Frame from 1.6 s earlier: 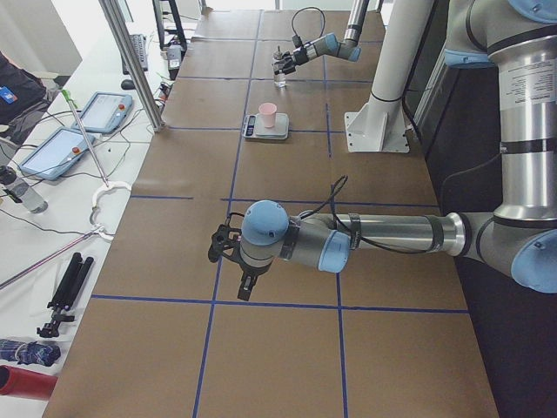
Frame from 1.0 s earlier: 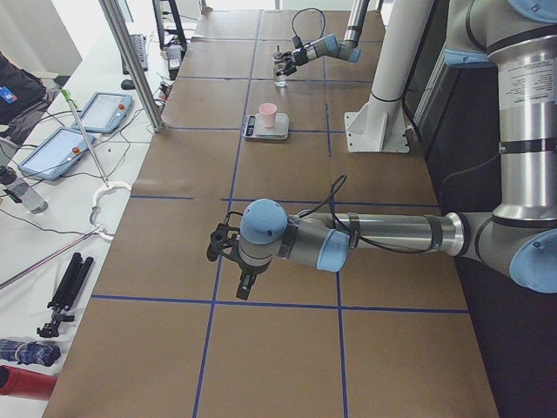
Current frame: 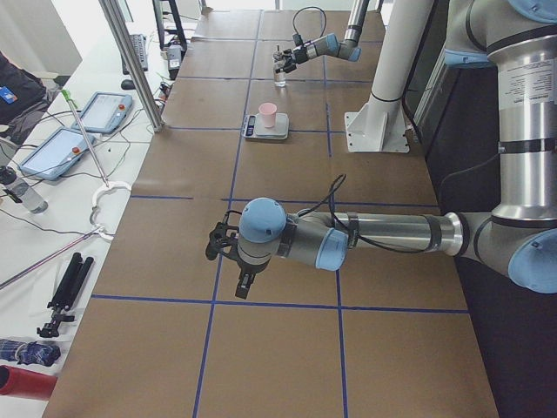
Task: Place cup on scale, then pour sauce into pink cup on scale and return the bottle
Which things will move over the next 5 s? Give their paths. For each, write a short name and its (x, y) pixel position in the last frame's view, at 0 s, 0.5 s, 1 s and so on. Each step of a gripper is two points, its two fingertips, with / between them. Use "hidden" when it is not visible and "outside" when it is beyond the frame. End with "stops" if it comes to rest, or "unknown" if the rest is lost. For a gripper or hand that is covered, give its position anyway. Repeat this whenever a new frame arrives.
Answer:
right black gripper: (276, 70)/(275, 64) (277, 71)/(275, 62) (279, 71)/(276, 61) (283, 71)/(280, 60) (287, 69)/(284, 59) (292, 67)/(288, 57) (297, 64)/(293, 55) (291, 57)/(286, 47) (279, 48)/(275, 37) (268, 38)/(264, 28) (258, 29)/(254, 19)

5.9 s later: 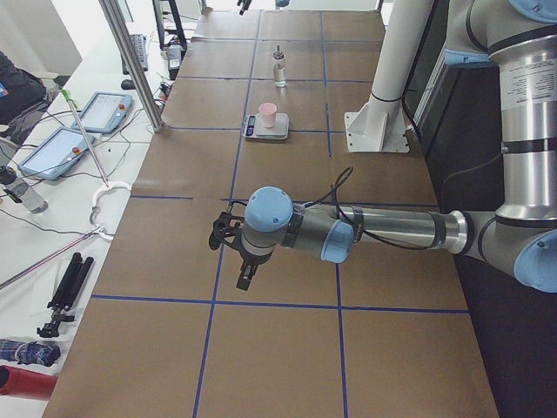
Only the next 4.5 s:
left black gripper: (241, 290)/(242, 287) (241, 290)/(242, 287) (242, 290)/(243, 287) (242, 290)/(243, 287) (241, 290)/(242, 287) (246, 303)/(246, 300) (251, 318)/(251, 315) (253, 320)/(253, 317) stops
right black gripper: (241, 14)/(238, 4) (247, 14)/(245, 5) (252, 13)/(252, 5) (257, 13)/(257, 5) outside outside outside outside outside outside

